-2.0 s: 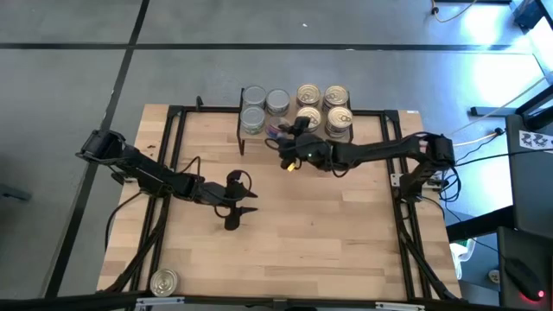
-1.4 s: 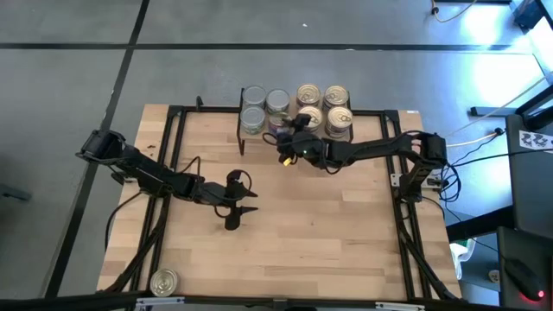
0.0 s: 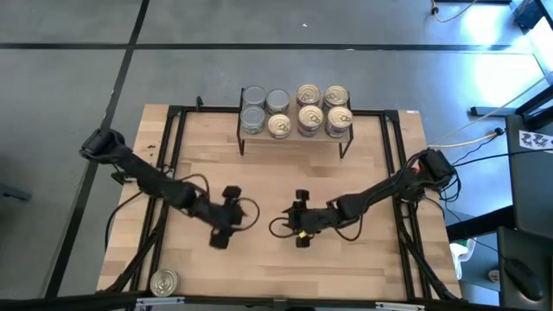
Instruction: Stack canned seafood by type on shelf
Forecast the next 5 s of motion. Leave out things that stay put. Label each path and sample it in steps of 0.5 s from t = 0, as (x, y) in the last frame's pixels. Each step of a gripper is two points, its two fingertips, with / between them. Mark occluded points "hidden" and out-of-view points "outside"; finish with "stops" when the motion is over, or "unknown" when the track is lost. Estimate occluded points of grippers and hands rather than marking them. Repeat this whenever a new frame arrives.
small gold-lid can: (164, 282) (164, 282) hidden hidden hidden (264, 227) (267, 225) (270, 224) (277, 221) stops
robot's left gripper: (248, 215)/(245, 228) (197, 257)/(196, 267) (165, 281)/(165, 282) (196, 273)/(196, 273) (239, 252)/(239, 252) (269, 227)/(269, 228) (266, 216)/(265, 223) (268, 217)/(265, 226) (274, 214)/(273, 222) stops
robot's right gripper: (282, 224)/(282, 214) (277, 239)/(277, 229) (278, 247)/(278, 238) (280, 251)/(280, 242) (282, 249)/(281, 240) (291, 242)/(290, 232) (283, 242)/(283, 231) (280, 250)/(278, 231) (279, 245)/(276, 227) (287, 235)/(283, 221) (285, 229)/(282, 217)

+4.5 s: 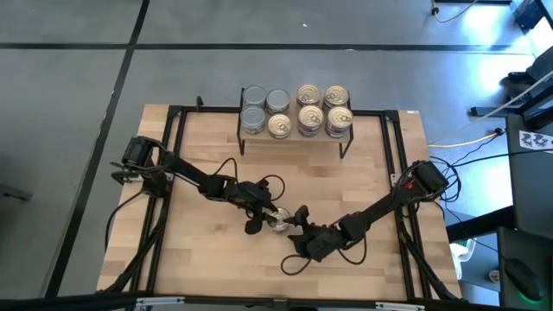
small gold-lid can: (279, 219) (279, 219) (279, 218) (279, 214) (283, 202) (283, 173) (280, 140) (279, 121) stops
robot's left gripper: (275, 212)/(274, 219) (275, 211)/(274, 219) (276, 211)/(275, 219) (277, 209)/(276, 217) (273, 191)/(273, 200) (256, 182)/(255, 190) (252, 177)/(251, 185) stops
robot's right gripper: (287, 235)/(283, 221) (285, 229)/(282, 217) (284, 228)/(278, 216) (283, 219)/(280, 212) (285, 211)/(282, 204) (289, 189)/(288, 181) (281, 145)/(283, 136) (279, 129)/(281, 119) (279, 132)/(283, 115) (279, 130)/(285, 114) (279, 136)/(284, 120)

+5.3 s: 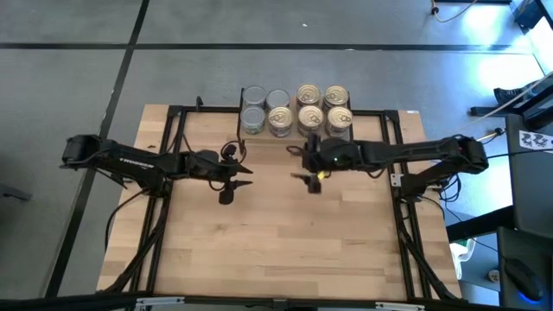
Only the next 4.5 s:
robot's left gripper: (253, 174)/(252, 183) (246, 167)/(246, 175) (236, 161)/(236, 167) (234, 168)/(234, 169) (230, 174)/(230, 174) (222, 172)/(222, 172) stops
robot's right gripper: (289, 170)/(290, 152) (303, 185)/(302, 179) (320, 174)/(320, 172) (335, 172)/(336, 170) (343, 167)/(344, 166) stops

